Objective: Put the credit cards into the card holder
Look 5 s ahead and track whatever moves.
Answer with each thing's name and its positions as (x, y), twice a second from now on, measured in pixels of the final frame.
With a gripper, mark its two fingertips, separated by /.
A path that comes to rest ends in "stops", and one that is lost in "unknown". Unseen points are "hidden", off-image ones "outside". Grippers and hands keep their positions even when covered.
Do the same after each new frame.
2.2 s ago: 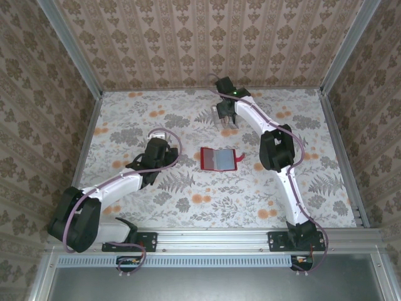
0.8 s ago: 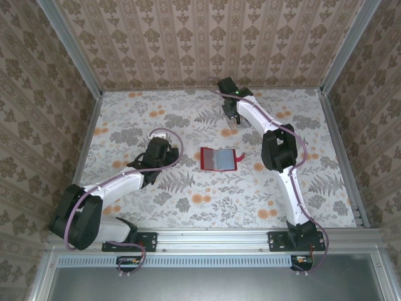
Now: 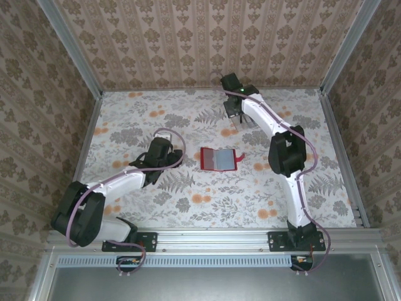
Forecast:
gold credit card with black stripe: (232, 121) (236, 132) (223, 152) (224, 157) (223, 158) (221, 158) stops
robot's left gripper: (162, 153)/(178, 153) (176, 152)/(190, 154) (192, 154)/(201, 156) (197, 160)/(200, 161) (198, 158)/(200, 159) (195, 160)/(195, 160) stops
robot's right gripper: (238, 109)/(239, 109) (238, 125)/(238, 125) (224, 151)/(224, 151) (228, 154)/(228, 154) (226, 156)/(226, 156) (223, 155)/(224, 156) stops

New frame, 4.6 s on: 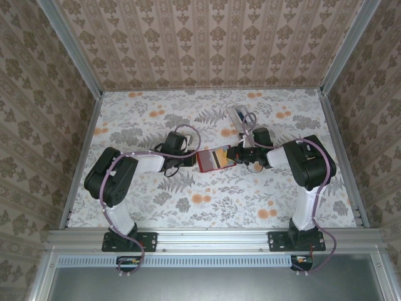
gold credit card with black stripe: (221, 158) (219, 158) (216, 158) (214, 159) (211, 159) (208, 160) (207, 160) (207, 165) (207, 167) (207, 167) (204, 165)
robot's right gripper: (224, 155)/(224, 155) (221, 155)/(221, 155) (219, 155)/(219, 155) (217, 157)/(217, 157) (214, 157)/(214, 157) (211, 159)/(211, 159) (208, 159)/(209, 160) (211, 161)/(217, 163) (220, 162)/(229, 164) (220, 164)/(227, 165) (215, 164)/(220, 165)

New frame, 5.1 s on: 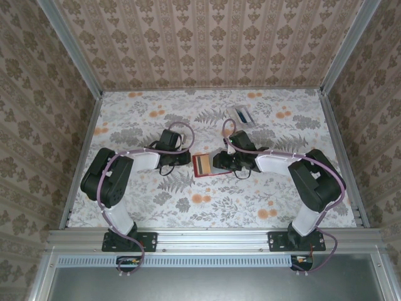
clear plastic card tray: (241, 117) (241, 117) (241, 117) (241, 117) (241, 117) (241, 117) (242, 117) (246, 116) (247, 116) (251, 115) (253, 114)
robot's left gripper: (188, 158)/(189, 158) (182, 157)/(187, 156) (171, 154)/(179, 152) (172, 154)/(184, 153) (171, 151)/(184, 151) (170, 151)/(183, 151) (168, 152)/(182, 152) (168, 152)/(182, 152) (169, 152)/(182, 152) (171, 153)/(184, 153) (174, 153)/(186, 154)
robot's right gripper: (214, 164)/(219, 165) (202, 163)/(207, 164) (200, 160)/(206, 161) (227, 118)/(241, 117) (229, 114)/(249, 108) (239, 115)/(253, 110) (243, 116)/(257, 111) (248, 114)/(258, 110) (249, 113)/(257, 110) (252, 111)/(253, 110) (251, 107)/(251, 106)

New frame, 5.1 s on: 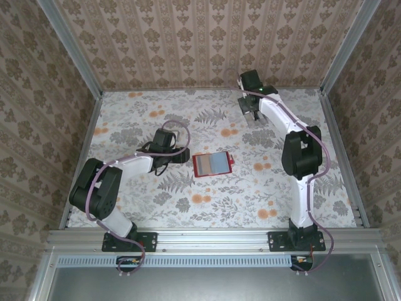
gold credit card with black stripe: (246, 117) (238, 124) (222, 151) (217, 161) (213, 163) (212, 163) (212, 161) (213, 160) (213, 160) (209, 161) (205, 161)
robot's left gripper: (174, 153)/(186, 154) (179, 154)/(191, 155) (187, 158)/(196, 158) (192, 166)/(199, 166) (192, 165)/(196, 165) (192, 165)/(193, 165) stops
robot's right gripper: (251, 104)/(251, 104) (239, 123)/(240, 123) (223, 150)/(223, 150) (220, 161)/(220, 161) (217, 162)/(217, 162) (215, 162)/(215, 162) (217, 161)/(217, 161) (217, 161)/(217, 161) (217, 160)/(217, 160) (213, 161)/(213, 162) (206, 162)/(207, 162)

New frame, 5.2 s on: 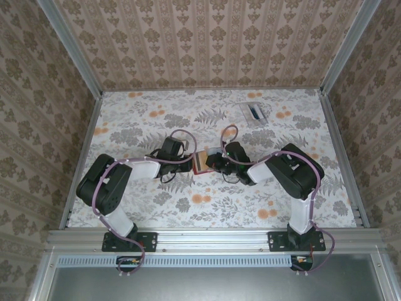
robot's right gripper: (205, 162)/(206, 162) (202, 162)/(203, 163) (200, 164)/(203, 165) (203, 166)/(207, 167) (204, 164)/(207, 164) (205, 167)/(206, 167) (210, 160)/(215, 160) (216, 167)/(223, 167) (217, 165)/(225, 165) (218, 167)/(226, 167) (215, 167)/(220, 167)

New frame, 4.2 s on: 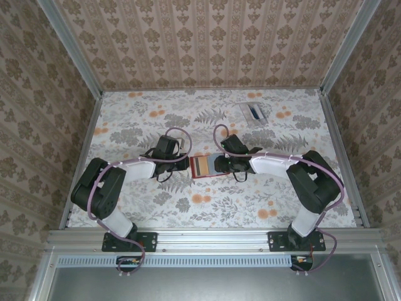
robot's left gripper: (187, 162)/(187, 162) (187, 162)/(187, 162) (188, 163)/(188, 163) (188, 163)/(188, 163) (188, 163)/(188, 163) (188, 164)/(188, 164) (188, 164)/(189, 164) (188, 163)/(189, 163) (185, 160)/(187, 160) (178, 155)/(184, 155) (176, 156)/(182, 156)
robot's right gripper: (218, 166)/(225, 166) (218, 167)/(224, 167) (215, 167)/(218, 167) (210, 165)/(214, 165) (205, 162)/(210, 163) (202, 162)/(206, 162) (201, 162)/(203, 163) (199, 162)/(201, 162) (215, 139)/(221, 139) (247, 109)/(257, 108) (248, 111)/(259, 108)

